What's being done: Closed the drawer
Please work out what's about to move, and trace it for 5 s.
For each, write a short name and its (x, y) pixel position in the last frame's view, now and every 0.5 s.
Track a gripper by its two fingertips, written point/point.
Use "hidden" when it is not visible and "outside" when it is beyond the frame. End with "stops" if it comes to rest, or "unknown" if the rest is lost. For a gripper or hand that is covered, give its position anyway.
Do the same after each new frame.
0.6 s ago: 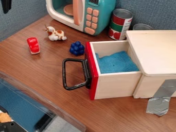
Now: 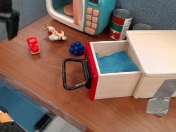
wooden drawer with red front: (111, 70) (111, 70) (111, 70) (111, 70) (112, 70) (119, 69) (138, 68) (148, 67) (150, 67) stops
black robot gripper: (10, 40)/(13, 36) (17, 58)/(19, 53) (25, 75)/(25, 70) (36, 89)/(35, 84) (50, 89)/(49, 84) (66, 84)/(65, 79) (84, 79)/(83, 74) (96, 69)/(95, 64) (105, 66)/(103, 61) (98, 65)/(97, 61) (95, 65)/(93, 61)

